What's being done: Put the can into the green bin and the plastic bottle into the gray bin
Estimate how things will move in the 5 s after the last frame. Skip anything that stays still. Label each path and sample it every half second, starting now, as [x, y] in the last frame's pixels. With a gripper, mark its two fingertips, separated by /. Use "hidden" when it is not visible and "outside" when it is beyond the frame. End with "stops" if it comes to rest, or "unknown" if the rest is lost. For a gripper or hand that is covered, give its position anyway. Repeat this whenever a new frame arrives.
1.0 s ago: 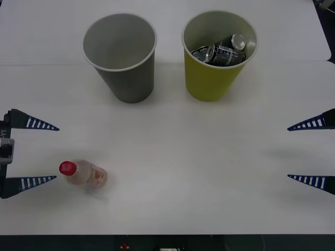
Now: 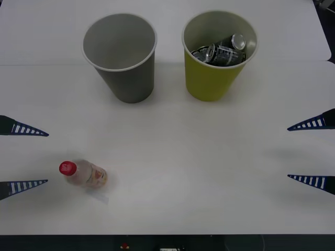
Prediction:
plastic bottle with red cap: [85, 174] [85, 174] [85, 174] [85, 174] [85, 174] [85, 173] [84, 173] [86, 170] [83, 158] [80, 140] [73, 104]
left gripper: [49, 135]/[48, 180] [55, 143]/[56, 186] [62, 151]/[65, 191] [75, 155]/[79, 192] [87, 155]/[94, 191] [94, 157]/[99, 185] [90, 166]/[96, 179] [92, 164]/[98, 177] [91, 153]/[95, 167] [88, 134]/[92, 150] [85, 99]/[90, 115]

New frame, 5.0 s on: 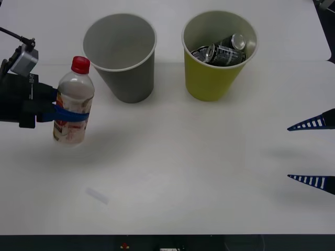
plastic bottle with red cap: [73, 104] [69, 59] [83, 32] [97, 23] [111, 16] [118, 46] [127, 57] [123, 63] [125, 59] [121, 59] [119, 62]
left gripper: [85, 99]/[90, 115] [84, 55]/[89, 69] [98, 26]/[103, 38] [112, 16]/[116, 28] [125, 9]/[130, 20] [126, 1]/[140, 23] [115, 8]/[136, 32] [101, 32]/[114, 61] [84, 62]/[86, 99] [70, 87]/[67, 130] [57, 104]/[54, 152]

